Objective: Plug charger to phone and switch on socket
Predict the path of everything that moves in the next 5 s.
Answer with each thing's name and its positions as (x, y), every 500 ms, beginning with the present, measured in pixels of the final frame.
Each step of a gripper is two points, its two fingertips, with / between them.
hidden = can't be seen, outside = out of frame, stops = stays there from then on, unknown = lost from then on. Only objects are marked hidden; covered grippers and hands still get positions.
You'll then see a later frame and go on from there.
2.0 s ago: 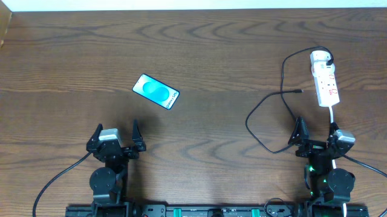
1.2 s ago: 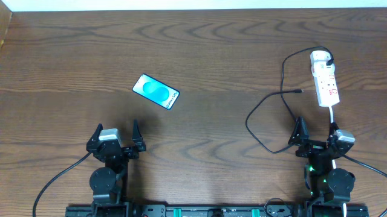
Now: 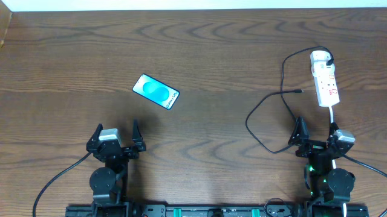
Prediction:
robot's left gripper: (102, 125)/(134, 121) (103, 125)/(134, 121) (99, 111)/(133, 109) (99, 85)/(132, 78) (121, 68)/(152, 60) (117, 75)/(143, 56) (119, 67)/(142, 45) (126, 79)/(145, 57) (137, 89)/(154, 68) (143, 93)/(160, 74) (145, 96)/(161, 76)

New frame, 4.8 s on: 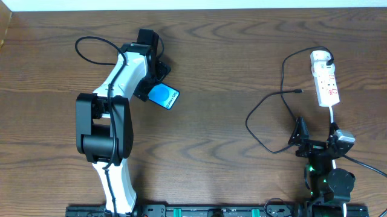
blue-screen smartphone: (156, 92) (156, 92) (156, 93) (156, 94) (156, 96) (157, 98) (159, 99) (156, 98) (157, 107) stops
robot's left gripper: (145, 96)/(162, 76) (146, 100)/(162, 81) (147, 99)/(160, 83) (148, 100)/(159, 86) (146, 100)/(160, 88) (148, 102)/(165, 92) (150, 98)/(168, 88) (145, 99)/(163, 90) (147, 108)/(164, 99) (145, 111)/(164, 101) (146, 113)/(166, 101)

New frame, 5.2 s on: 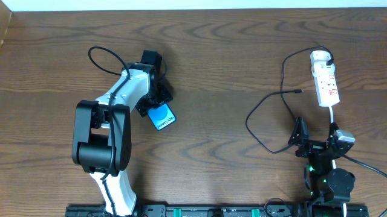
blue-screen smartphone: (157, 109) (157, 113) (172, 112) (191, 105) (203, 98) (206, 96) stops
robot's left gripper: (148, 113)/(164, 103) (147, 118)/(164, 109) (162, 117)/(178, 105) (190, 109)/(202, 95) (201, 104)/(209, 87) (205, 103)/(210, 84) (204, 103)/(210, 83) stops
robot's right gripper: (301, 118)/(331, 124) (301, 118)/(331, 124) (301, 118)/(331, 124) (301, 118)/(331, 124) (301, 118)/(331, 124) (301, 118)/(331, 124) (301, 118)/(331, 124) (301, 118)/(331, 124) (301, 118)/(331, 124) (294, 118)/(318, 122) (281, 123)/(290, 124)

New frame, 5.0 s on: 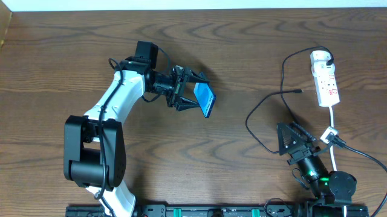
blue-screen smartphone: (204, 95) (204, 95) (204, 95) (204, 95) (204, 95) (204, 94) (212, 90) (224, 79) (233, 75) (229, 83) (226, 79)
robot's left gripper: (201, 102)/(208, 83) (200, 102)/(208, 83) (200, 102)/(208, 83) (200, 102)/(208, 83) (200, 102)/(208, 83) (200, 102)/(208, 83) (199, 92)/(207, 71) (165, 74)/(173, 60) (120, 130)/(149, 129) (133, 107)/(142, 92) (192, 101)/(192, 85)
robot's right gripper: (281, 123)/(290, 124) (284, 110)/(300, 112) (250, 98)/(272, 100) (206, 94)/(230, 95) (204, 94)/(216, 97) (208, 96)/(208, 96) (213, 93)/(213, 93) (235, 81)/(235, 81) (242, 82)/(242, 82) (239, 89)/(239, 89) (236, 85)/(236, 85)

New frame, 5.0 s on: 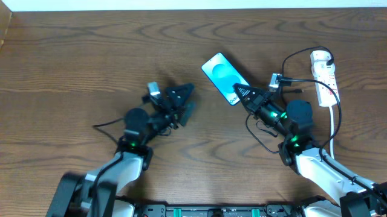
blue-screen smartphone: (226, 79) (209, 89) (205, 95) (205, 95) (202, 96) (201, 95) (194, 81) (193, 73) (203, 91) (202, 95) (202, 95)
robot's left gripper: (192, 101)/(192, 85) (200, 98)/(196, 84) (203, 97)/(201, 88) (203, 95)/(201, 90) (201, 93)/(200, 89) (199, 90)/(199, 90) (186, 88)/(186, 87) (196, 64)/(196, 64) (201, 87)/(202, 87) (201, 91)/(202, 90) (201, 91)/(202, 90)
robot's right gripper: (236, 85)/(236, 85) (220, 94)/(220, 94) (216, 100)/(216, 100) (216, 100)/(216, 100) (213, 102)/(213, 102) (211, 102)/(211, 104) (215, 94)/(219, 108) (226, 96)/(238, 103) (249, 92)/(268, 104) (257, 91)/(276, 104) (271, 92)/(282, 105)

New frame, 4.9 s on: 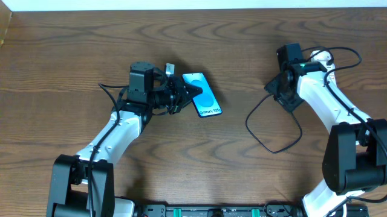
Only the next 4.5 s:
blue-screen smartphone: (202, 95) (202, 95) (202, 95) (202, 95) (202, 95) (202, 95) (202, 95) (206, 86) (214, 71) (224, 70)
black charger cable: (282, 95) (284, 99) (287, 101) (285, 103) (284, 104) (284, 104) (284, 104) (289, 105) (293, 108) (292, 111)
robot's left gripper: (201, 91)/(202, 90) (201, 91)/(202, 90) (201, 91)/(202, 90) (201, 91)/(202, 90) (201, 91)/(202, 90) (201, 91)/(202, 90) (201, 91)/(202, 90) (205, 84)/(205, 84) (214, 63)/(215, 63) (227, 65)/(227, 65)
robot's right gripper: (272, 92)/(284, 105) (270, 98)/(271, 99) (270, 90)/(270, 90) (242, 108)/(252, 108) (251, 92)/(265, 96) (248, 95)/(256, 99) (251, 97)/(251, 97) (246, 96)/(246, 96) (267, 104)/(267, 104) (251, 118)/(251, 118)

